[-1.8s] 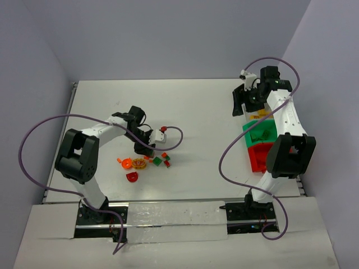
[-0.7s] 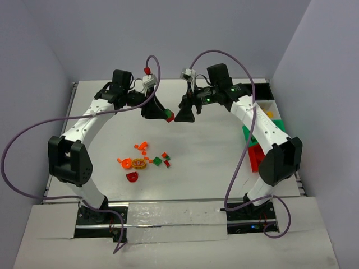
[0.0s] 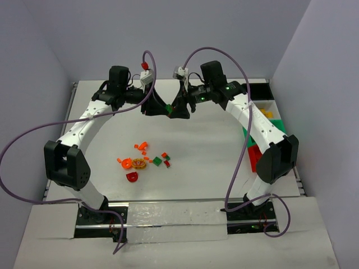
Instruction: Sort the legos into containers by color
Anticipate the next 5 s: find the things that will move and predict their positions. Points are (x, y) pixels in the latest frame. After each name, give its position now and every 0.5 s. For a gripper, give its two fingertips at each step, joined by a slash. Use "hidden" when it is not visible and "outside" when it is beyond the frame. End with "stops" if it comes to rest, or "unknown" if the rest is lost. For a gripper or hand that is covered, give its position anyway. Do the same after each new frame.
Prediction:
green lego brick: (168, 108) (168, 108) (169, 107) (171, 106) (174, 111) (177, 116) (176, 118) hidden hidden hidden hidden
red lego brick: (172, 112) (172, 112) (191, 120) (212, 129) hidden hidden (275, 154) hidden hidden hidden hidden
robot's left gripper: (169, 108)/(169, 112) (169, 107)/(169, 112) (169, 108)/(169, 112) (166, 102)/(167, 106) (176, 114)/(178, 119) (176, 114)/(178, 119) (174, 118)/(176, 124) (177, 117)/(179, 125) (180, 116)/(182, 124) (177, 109)/(183, 129) (168, 108)/(179, 125)
robot's right gripper: (169, 117)/(171, 106) (169, 118)/(171, 107) (170, 116)/(171, 110) (193, 132)/(195, 128) (257, 143)/(262, 140) (271, 156)/(277, 154) (255, 140)/(271, 135) (192, 120)/(200, 117) (177, 120)/(183, 118) (182, 119)/(184, 118) (249, 124)/(252, 123)

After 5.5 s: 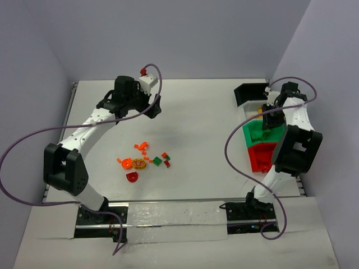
yellow patterned oval lego: (139, 164) (139, 164) (139, 164) (139, 164) (140, 163) (150, 150) (160, 140) (166, 137) (167, 138) (202, 119) (247, 99)
robot's left gripper: (147, 101)/(161, 111) (142, 121)/(152, 133) (135, 147)/(140, 160) (133, 156)/(138, 169) (138, 157)/(141, 168) (141, 155)/(143, 162) (159, 138)/(163, 146) (163, 132)/(167, 140) (164, 134)/(169, 142) (159, 126)/(169, 141) (159, 121)/(172, 133)
robot's right gripper: (264, 129)/(268, 129) (260, 130)/(275, 129) (250, 114)/(267, 111) (229, 112)/(244, 108) (222, 107)/(235, 105) (214, 112)/(225, 113) (180, 122)/(188, 123) (168, 130)/(176, 132) (163, 138)/(167, 139) (191, 119)/(194, 121) (250, 100)/(256, 100)

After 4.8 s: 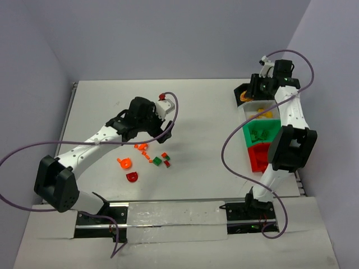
yellow patterned oval lego: (246, 96) (250, 104) (254, 111) (254, 114) (254, 114) (254, 114) hidden (254, 114) stops
robot's left gripper: (159, 123)/(171, 135) (155, 120)/(169, 131) (146, 122)/(159, 132) (151, 149)/(160, 160) (154, 158)/(161, 167) (155, 157)/(159, 163) (158, 142)/(162, 148) (163, 138)/(167, 144) (162, 139)/(166, 145) (157, 134)/(168, 149) (155, 134)/(165, 149)
robot's right gripper: (244, 96)/(250, 97) (254, 104)/(260, 104) (251, 108)/(263, 108) (237, 101)/(250, 101) (229, 106)/(240, 107) (220, 109)/(231, 110) (187, 121)/(194, 124) (166, 137)/(172, 139) (164, 142)/(166, 143) (176, 137)/(178, 138) (252, 137)/(255, 138)

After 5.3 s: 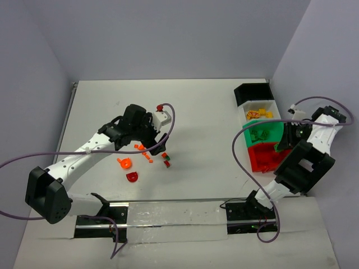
green square lego: (278, 147) (273, 133) (270, 127) (262, 133) hidden hidden hidden (262, 133) (262, 133) (262, 133) hidden
robot's left gripper: (155, 135)/(165, 149) (153, 134)/(164, 147) (149, 132)/(160, 144) (147, 130)/(159, 142) (128, 122)/(142, 128) (120, 121)/(134, 125) (120, 124)/(135, 127) (120, 125)/(135, 128) (120, 126)/(135, 129) (120, 127)/(135, 130) (125, 129)/(137, 133)
robot's right gripper: (278, 149)/(282, 149) (273, 133)/(276, 133) (270, 128)/(274, 128) (266, 128)/(276, 128) (209, 134)/(216, 130) (174, 160)/(179, 155) (167, 169)/(171, 165) (166, 168)/(171, 162) (165, 168)/(170, 163) (166, 168)/(170, 164) (168, 158)/(170, 157)

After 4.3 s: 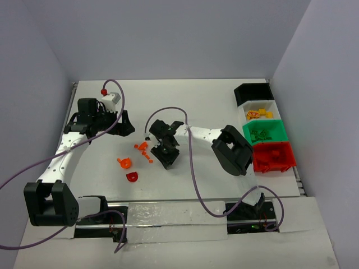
small red lego: hidden hidden (162, 130) (161, 131) (159, 131) (158, 132) (163, 128) (174, 119) hidden hidden hidden
robot's left gripper: (120, 126)/(134, 129) (120, 128)/(135, 131) (135, 132)/(142, 139) (147, 131)/(149, 138) (153, 131)/(154, 136) (156, 131)/(156, 134) (156, 134)/(156, 135) (154, 136)/(154, 138) (152, 130)/(153, 132) stops
robot's right gripper: (166, 168)/(170, 164) (167, 166)/(169, 164) (167, 139)/(168, 138) (159, 135)/(159, 134) (157, 138)/(158, 137) (157, 138)/(158, 137) (158, 137)/(158, 135) (192, 122)/(193, 122) (271, 159)/(274, 159) (286, 160)/(289, 160) (274, 148)/(286, 146)

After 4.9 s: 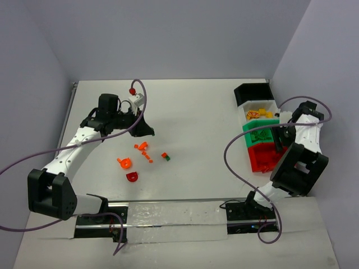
small thin green lego: (153, 132) (153, 125) (153, 120) (153, 120) hidden hidden (228, 120) (267, 134) (267, 137) hidden (267, 137)
robot's left gripper: (153, 130)/(154, 132) (157, 130)/(157, 131) (151, 117)/(152, 116) (152, 119)/(153, 117) (153, 119)/(154, 117) (149, 122)/(156, 113) (135, 111)/(148, 111) (134, 111)/(149, 115) (133, 113)/(148, 117) (120, 112)/(136, 112) (115, 112)/(131, 112)
robot's right gripper: (276, 153)/(288, 151) (207, 126)/(213, 117) (166, 128)/(172, 121) (154, 123)/(160, 117) (150, 125)/(154, 121) (156, 123)/(157, 122) (241, 127)/(243, 126) (269, 135)/(271, 134) (264, 131)/(273, 128) (188, 141)/(194, 134) (167, 159)/(172, 153)

